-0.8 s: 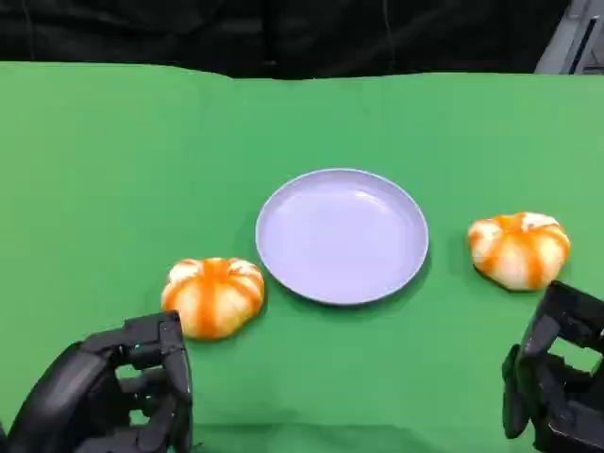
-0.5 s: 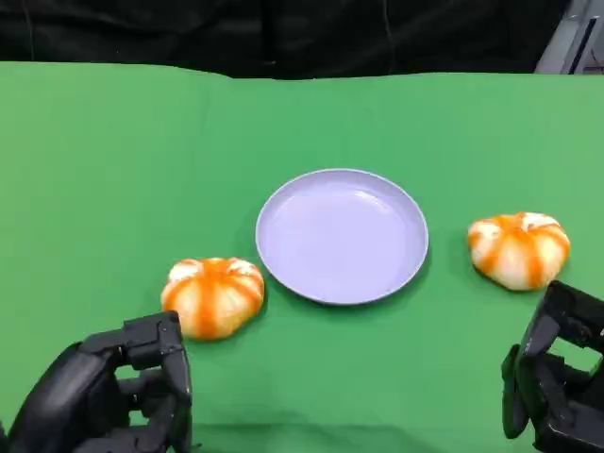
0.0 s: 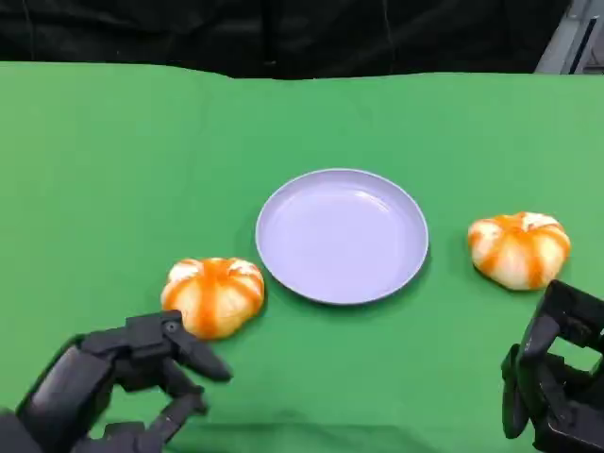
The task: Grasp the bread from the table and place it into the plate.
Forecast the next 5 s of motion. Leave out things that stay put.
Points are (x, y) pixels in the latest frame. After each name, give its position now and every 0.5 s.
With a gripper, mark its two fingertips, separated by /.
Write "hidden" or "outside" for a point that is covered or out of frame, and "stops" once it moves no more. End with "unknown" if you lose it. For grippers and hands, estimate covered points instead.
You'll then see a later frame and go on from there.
orange-striped bread bun: (213, 297) (213, 297) (213, 297) (214, 293) (214, 289) (215, 284) (197, 276) (224, 243) (310, 196) (317, 219) (324, 242)
left gripper: (196, 400)/(228, 377) (231, 375)/(246, 255) (223, 355)/(232, 254) (218, 342)/(227, 257) (213, 330)/(224, 261) (208, 318)/(221, 265) (197, 308)/(207, 262) (224, 283)/(232, 236) (306, 234)/(321, 187) (315, 233)/(327, 172) (325, 231)/(333, 158)
right gripper: (527, 363)/(512, 433) (528, 361)/(513, 431) (526, 361)/(512, 432) (525, 363)/(510, 434) (523, 364)/(509, 436) (522, 366)/(507, 438) (522, 366)/(507, 439) (522, 366)/(507, 439) (514, 368)/(500, 442) (508, 369)/(493, 443) (502, 369)/(486, 444)

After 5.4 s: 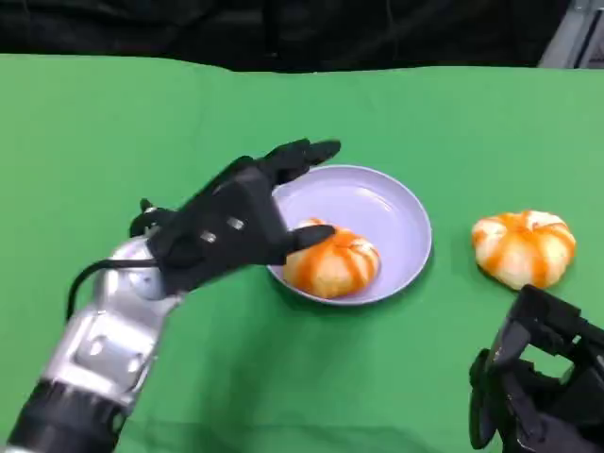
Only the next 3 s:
left gripper: (332, 230)/(338, 146) (236, 267)/(243, 319) (169, 377)/(129, 393) (149, 398)/(113, 420) (155, 396)/(125, 422) (151, 388)/(121, 421) (152, 387)/(122, 420)
right gripper: (496, 370)/(480, 444) (497, 363)/(481, 437) (506, 358)/(492, 432) (514, 360)/(501, 433) stops

